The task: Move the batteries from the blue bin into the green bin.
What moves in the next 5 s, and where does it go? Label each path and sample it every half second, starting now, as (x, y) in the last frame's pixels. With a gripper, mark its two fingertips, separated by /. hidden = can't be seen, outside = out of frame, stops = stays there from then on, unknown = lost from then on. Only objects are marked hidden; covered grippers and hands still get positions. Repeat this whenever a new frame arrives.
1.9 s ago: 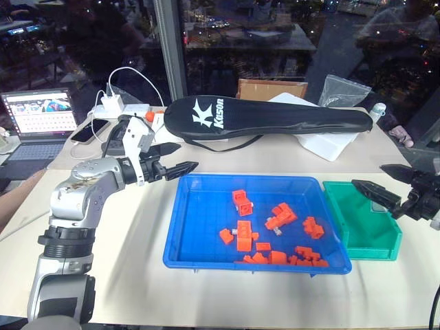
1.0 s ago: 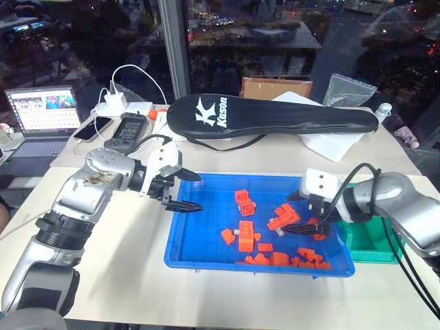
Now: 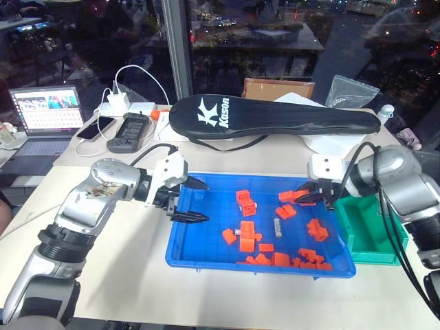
grey battery: (276, 227) (276, 227) (276, 227) (283, 225) (319, 214) (354, 202) (361, 210) hidden hidden hidden hidden
orange stepped block: (294, 196) (285, 194) (283, 197) (283, 197) (283, 197) (283, 197) (283, 197) hidden hidden hidden hidden
left gripper: (209, 188)/(210, 219) (212, 188)/(213, 219) (214, 184)/(214, 215) (213, 183)/(215, 215) (217, 183)/(219, 214) (221, 182)/(223, 213) (218, 182)/(220, 213) (207, 182)/(210, 212) (197, 181)/(200, 211) (200, 182)/(202, 212) (186, 193)/(188, 224)
right gripper: (298, 190)/(294, 201) (288, 184)/(288, 208) (273, 209)/(279, 240) (280, 208)/(282, 236) (316, 199)/(316, 225) (353, 190)/(350, 213) (343, 200)/(340, 225) (296, 205)/(297, 234) (250, 210)/(254, 244) (239, 205)/(257, 236) (232, 218)/(258, 240)

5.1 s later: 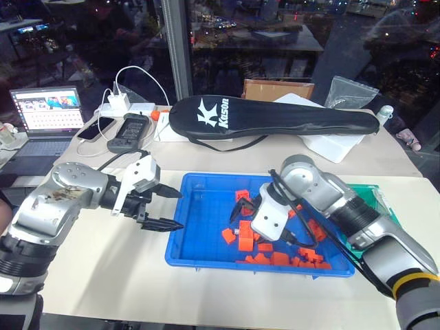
long orange block: (245, 236) (244, 236) (266, 219) (276, 220) (277, 221) (277, 221) hidden (280, 221) stops
left gripper: (182, 196)/(184, 227) (186, 197)/(188, 228) (190, 195)/(192, 226) (192, 193)/(192, 224) (192, 192)/(192, 222) (192, 192)/(192, 223) (193, 194)/(192, 224) (205, 190)/(203, 221) (209, 180)/(209, 210) (205, 175)/(206, 204) (201, 171)/(204, 201)
right gripper: (230, 221)/(257, 242) (234, 234)/(252, 241) (257, 214)/(272, 226) (261, 192)/(272, 218) (237, 208)/(236, 237) (240, 214)/(234, 234) (241, 222)/(237, 232) (308, 183)/(303, 190) (329, 175)/(319, 187) (293, 169)/(277, 188) (258, 166)/(243, 194)

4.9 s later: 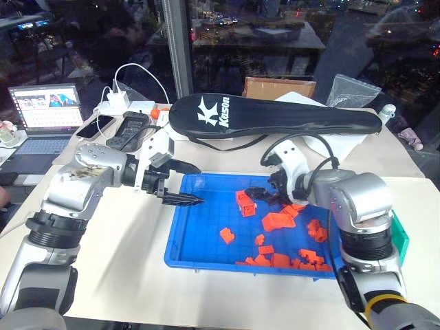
orange square block: (245, 203) (244, 203) (246, 197) (278, 195) (277, 203) hidden hidden (280, 203) hidden hidden hidden
left gripper: (201, 172)/(204, 201) (199, 168)/(203, 198) (201, 170)/(205, 200) (202, 178)/(203, 210) (199, 184)/(199, 215) (192, 190)/(194, 220) stops
right gripper: (262, 163)/(245, 192) (244, 176)/(234, 201) (243, 186)/(246, 208) (278, 190)/(282, 208) (257, 193)/(249, 207) (239, 192)/(234, 212) (241, 187)/(236, 208) (243, 181)/(237, 203) (242, 178)/(236, 203) (236, 181)/(235, 208) (245, 196)/(235, 212)

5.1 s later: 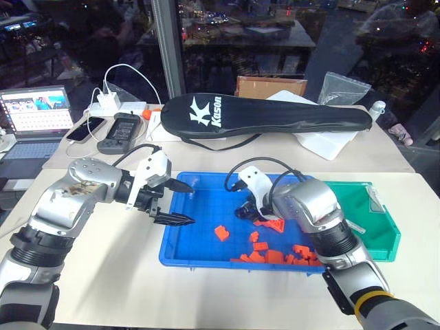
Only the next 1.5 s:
grey battery: (248, 206) (262, 188) (306, 199) (351, 210)
left gripper: (194, 191)/(195, 221) (195, 190)/(197, 220) (208, 171)/(210, 201) (221, 152)/(223, 181)
right gripper: (247, 199)/(235, 212) (265, 183)/(252, 195) (324, 191)/(303, 201) (384, 199)/(355, 208)

